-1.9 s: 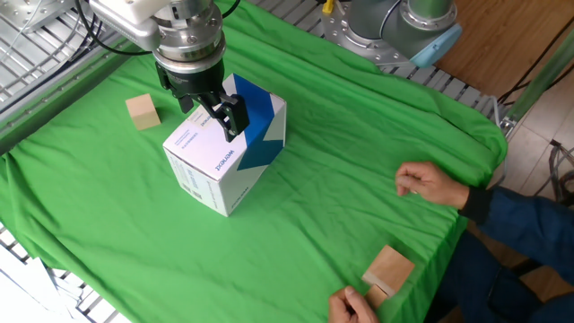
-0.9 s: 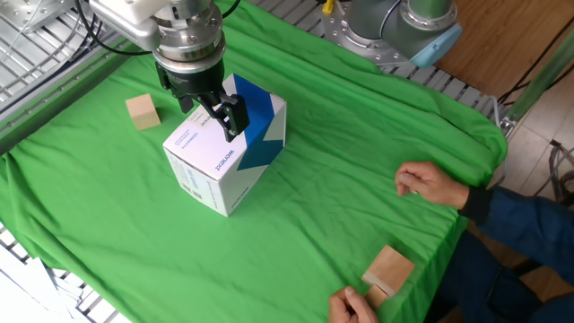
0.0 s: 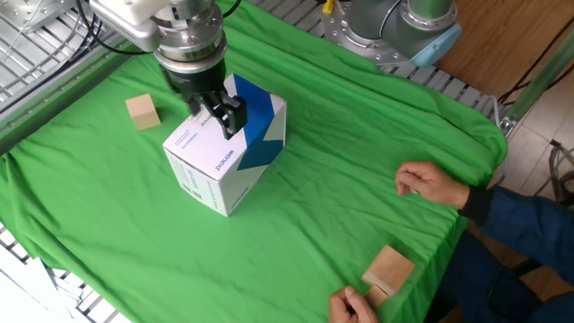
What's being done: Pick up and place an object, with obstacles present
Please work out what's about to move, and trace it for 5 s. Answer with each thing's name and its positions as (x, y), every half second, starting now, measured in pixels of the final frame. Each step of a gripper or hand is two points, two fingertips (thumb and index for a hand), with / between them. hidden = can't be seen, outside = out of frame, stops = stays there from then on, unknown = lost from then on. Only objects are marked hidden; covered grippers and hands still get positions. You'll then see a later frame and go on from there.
gripper: (213, 124)/(213, 124) (229, 115)/(228, 115) (229, 111)/(229, 111) (213, 97)/(213, 97) (207, 92)/(207, 92) (204, 92)/(203, 92) (190, 100)/(189, 99) (184, 102)/(183, 102) (168, 98)/(167, 98) (148, 104)/(147, 104) (143, 101)/(142, 101)

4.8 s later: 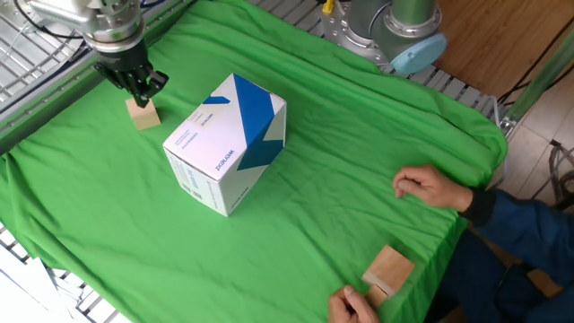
gripper: (144, 104)/(144, 103) (143, 98)/(143, 98) (143, 98)/(142, 98) (150, 107)/(135, 102) (150, 103)/(104, 99) (154, 97)/(111, 103) (154, 88)/(113, 99) (155, 93)/(116, 105) (157, 105)/(125, 115) (147, 118)/(146, 119) (143, 107)/(142, 107)

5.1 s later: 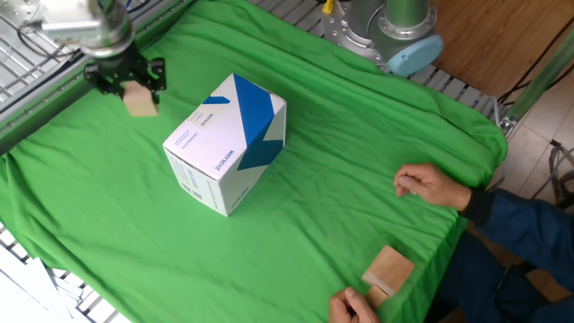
wooden cube: (140, 99) (161, 86) (163, 77) (168, 71) (179, 64) (202, 57) (222, 64) (225, 72) (213, 71) (211, 71) (226, 82)
white and blue cardboard box: (225, 144) (225, 144) (225, 144) (225, 144) (225, 144) (225, 144) (228, 140) (237, 143) (255, 154) (263, 158) (263, 158)
hand on the left: (349, 291)/(344, 294) (349, 291)/(344, 294) (349, 291)/(344, 294) (349, 291)/(344, 294) (349, 290)/(344, 294) (348, 286)/(327, 283) (293, 240)/(261, 230) (267, 222)/(238, 210) (302, 258)/(290, 247) (315, 271)/(310, 262) (314, 269)/(310, 267)
hand on the right: (399, 180)/(399, 195) (399, 181)/(399, 195) (398, 182)/(399, 195) (398, 182)/(399, 196) (398, 183)/(399, 196) (396, 188)/(393, 192) (337, 165)/(330, 151) (315, 147)/(308, 131) (366, 151)/(365, 155) (387, 151)/(387, 163) (386, 150)/(387, 163)
gripper: (144, 103)/(143, 103) (164, 90)/(164, 90) (173, 79)/(172, 78) (167, 79)/(166, 79) (170, 78)/(169, 78) (211, 56)/(210, 56) (252, 64)/(251, 64) (218, 69)/(218, 69) (211, 70)/(210, 70) (217, 71)/(217, 71) (239, 85)/(239, 84)

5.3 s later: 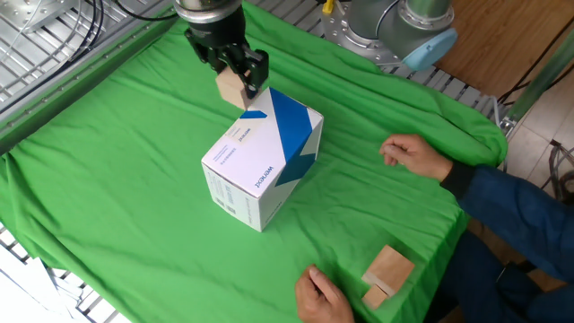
wooden cube: (235, 88) (224, 88) (236, 92) (290, 112) (324, 138) (330, 157) (325, 156) (336, 165) (355, 192) (348, 204) (335, 214)
gripper: (242, 88)/(241, 87) (228, 90)/(227, 89) (234, 90)/(233, 90) (296, 108)/(295, 108) (336, 140)/(335, 140) (334, 157)/(333, 156) (326, 151)/(325, 151) (345, 163)/(344, 162) (361, 186)/(360, 186) (355, 208)/(350, 205) (348, 218)/(333, 209)

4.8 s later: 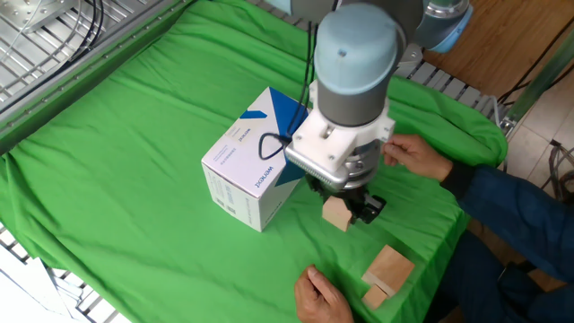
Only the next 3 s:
wooden cube: (338, 213) (331, 216) (326, 214) (321, 212) (308, 218) stops
gripper: (348, 214)/(340, 209) (346, 221)/(326, 210) (346, 219)/(317, 206) (348, 215)/(311, 200) (338, 212)/(311, 202) (336, 173)/(335, 172) (322, 133)/(321, 133)

